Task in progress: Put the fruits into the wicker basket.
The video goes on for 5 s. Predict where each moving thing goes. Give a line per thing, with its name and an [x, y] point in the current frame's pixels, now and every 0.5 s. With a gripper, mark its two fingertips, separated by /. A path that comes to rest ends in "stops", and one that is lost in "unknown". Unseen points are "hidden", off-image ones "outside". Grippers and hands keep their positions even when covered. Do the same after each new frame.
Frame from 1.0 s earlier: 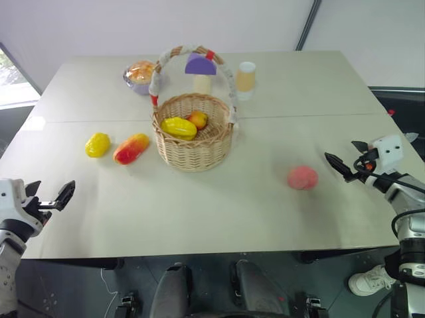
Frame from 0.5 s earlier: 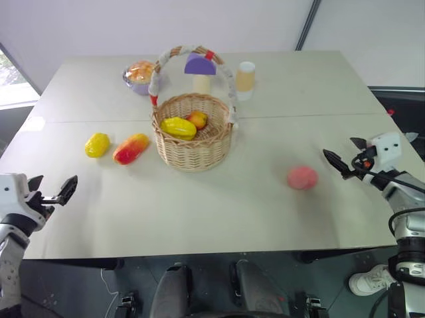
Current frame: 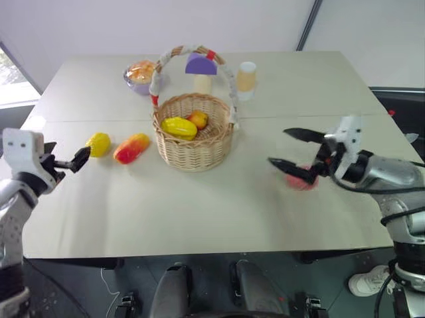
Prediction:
yellow lemon: [98, 144] [98, 144] [95, 142] [129, 89] [189, 127] [200, 138] stops
red and yellow mango: [131, 148] [131, 148] [131, 148] [131, 148] hidden [131, 148] [131, 148] [115, 126] [192, 107] [212, 124] [216, 126]
left gripper: [56, 142]/[90, 146] [84, 131]/[109, 134] [89, 135]/[107, 140] [116, 84]/[147, 93] [176, 96]/[201, 111] [102, 107]/[129, 116] [124, 136]/[145, 149] [105, 123]/[126, 130] [176, 101]/[198, 115] [187, 112]/[207, 133] [220, 158]/[227, 194]
right gripper: [283, 131]/[268, 158] [207, 136]/[197, 176] [204, 138]/[193, 177] [205, 133]/[194, 172] [208, 127]/[194, 166] [206, 127]/[195, 166] [204, 126]/[193, 166] [205, 126]/[193, 166] [212, 125]/[200, 164] [272, 135]/[257, 165] [305, 163]/[291, 185]

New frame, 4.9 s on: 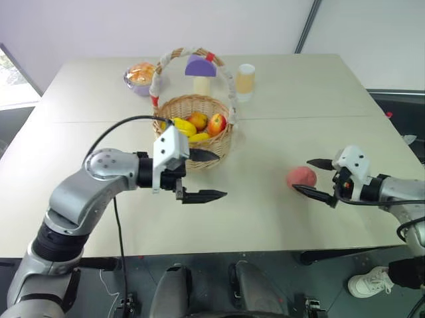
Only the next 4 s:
red and yellow mango: [216, 126] [216, 126] [216, 126] [216, 126] [216, 126] [214, 133] [226, 131] hidden hidden
pink peach: [302, 178] [282, 172] [210, 135] [206, 126] [199, 123] [198, 125] [238, 117] [292, 116] [336, 116]
wicker basket: [195, 121] [195, 121] [195, 121] [195, 121] [195, 121] [193, 121] [233, 108] [290, 106] [335, 104]
yellow starfruit: [179, 128] [179, 128] [179, 128] [179, 128] [179, 128] [176, 129] [214, 116] [269, 110] [313, 105]
small round orange-red fruit: [197, 120] [197, 120] [197, 120] hidden hidden [192, 123] [208, 112] hidden hidden
left gripper: [220, 158]/[227, 193] [202, 153]/[213, 184] [132, 126]/[157, 142] [139, 128]/[164, 145] [152, 132]/[175, 151] [163, 135]/[183, 156] [160, 137]/[182, 157] [150, 141]/[171, 159] [133, 153]/[155, 167]
right gripper: [306, 162]/[292, 185] [285, 159]/[271, 176] [211, 118]/[197, 144] [208, 103]/[192, 137] [226, 97]/[205, 121] [234, 98]/[220, 105] [269, 99]/[259, 101] [313, 115]/[297, 121] [312, 140]/[297, 153]

